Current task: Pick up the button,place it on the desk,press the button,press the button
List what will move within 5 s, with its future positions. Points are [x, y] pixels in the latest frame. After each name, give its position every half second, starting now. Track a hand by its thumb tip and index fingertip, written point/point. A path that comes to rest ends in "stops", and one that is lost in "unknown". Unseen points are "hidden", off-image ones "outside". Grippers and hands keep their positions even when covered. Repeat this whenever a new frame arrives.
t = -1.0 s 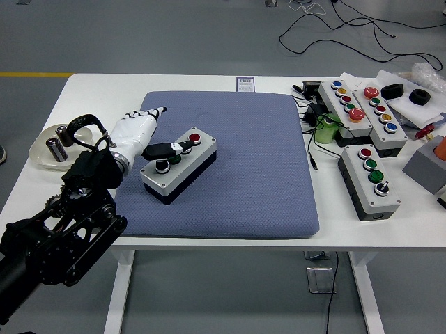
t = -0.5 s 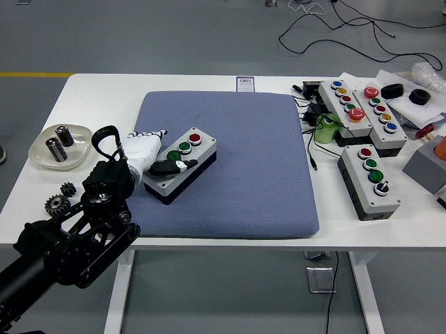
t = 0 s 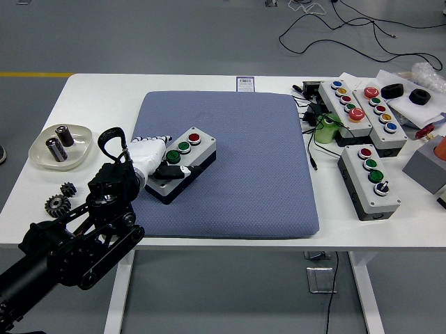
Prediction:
grey four-button control box: [179, 166] [177, 164] [187, 168] [205, 172] [213, 179] [210, 184] stops
white and black robot hand: [200, 168]/[170, 138] [197, 170]/[167, 142] [202, 173]/[177, 146] [215, 182]/[201, 149] [223, 191]/[214, 155] [220, 194]/[211, 160] [215, 186]/[213, 138] [225, 145]/[217, 95] [236, 138]/[224, 130] [232, 161]/[222, 160] [228, 169]/[219, 166]

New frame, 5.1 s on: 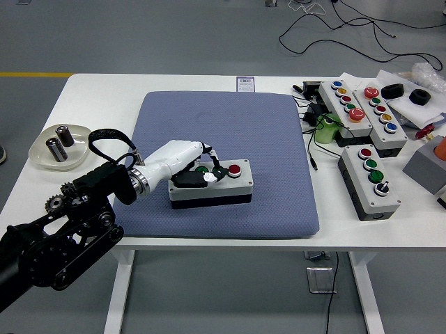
white and black robot hand: [227, 170]/[218, 168] [228, 173]/[219, 169] [241, 166]/[232, 162] [245, 170]/[236, 166] [243, 164]/[235, 159] [240, 153]/[233, 147] [193, 84]/[188, 83] [145, 86]/[156, 91] [128, 90]/[145, 96] [119, 84]/[136, 90] [122, 83]/[139, 88]

